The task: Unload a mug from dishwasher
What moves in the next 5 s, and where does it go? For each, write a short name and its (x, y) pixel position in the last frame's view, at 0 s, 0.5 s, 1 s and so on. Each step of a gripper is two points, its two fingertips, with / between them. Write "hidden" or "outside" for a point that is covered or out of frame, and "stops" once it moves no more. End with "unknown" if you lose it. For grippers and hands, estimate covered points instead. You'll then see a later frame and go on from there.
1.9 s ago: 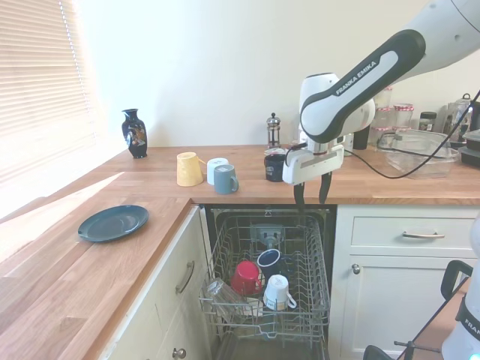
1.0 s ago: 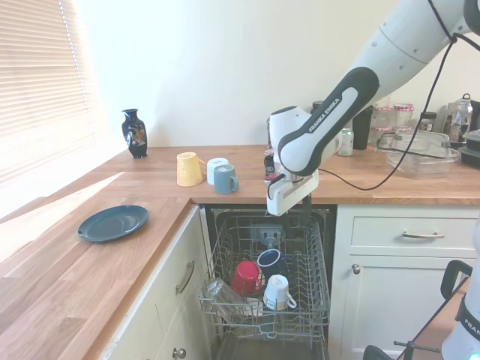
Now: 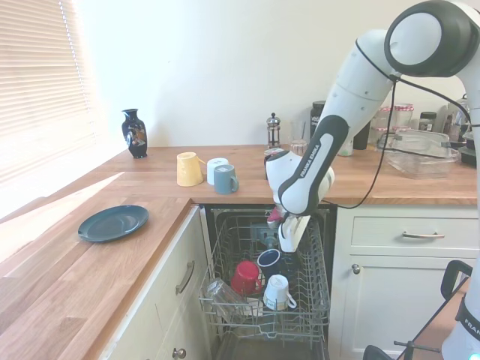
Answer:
dark blue mug: (273, 267) (273, 267) (273, 267) (273, 267) (273, 267) (272, 267) (272, 267) (272, 266) (270, 266) (266, 259) (263, 254)
gripper: (306, 252)/(300, 268) (295, 255)/(291, 272) (293, 262)/(291, 280) (292, 263)/(292, 280) (291, 269)/(292, 286) (290, 269)/(290, 286) (290, 271)/(289, 279) (291, 272)/(290, 275) (287, 273)/(287, 276) (284, 262)/(284, 265) (282, 257)/(282, 259)

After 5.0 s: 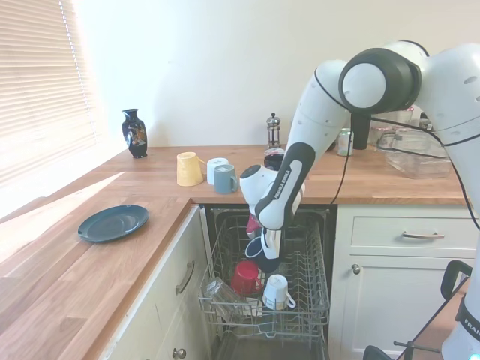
dark blue mug: (263, 254) (263, 247) (257, 240) (256, 240) (262, 237) (266, 228) (269, 200) (277, 183) (295, 178) (293, 176) (290, 178)
gripper: (282, 257)/(282, 259) (282, 252)/(282, 255) (275, 241)/(275, 243) (271, 237)/(271, 239) (267, 229)/(266, 231) (265, 216)/(264, 218) (267, 186)/(266, 188) (274, 168)/(273, 171) (292, 163)/(291, 166) (285, 162)/(284, 164) (278, 167)/(277, 169)

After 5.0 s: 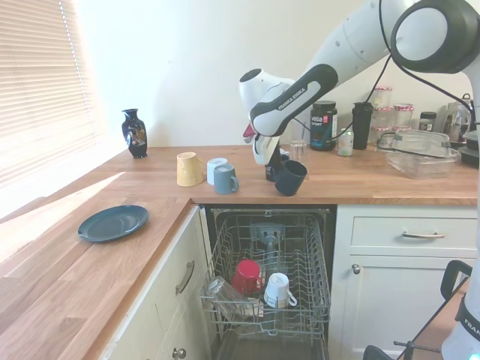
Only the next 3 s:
dark blue mug: (290, 178) (289, 183) (284, 181) (279, 179) (275, 177) stops
gripper: (278, 167)/(277, 169) (276, 175)/(275, 178) (269, 172)/(268, 175) (266, 170)/(264, 172) (264, 168)/(263, 170) (266, 165)/(264, 167) (263, 159)/(258, 165)

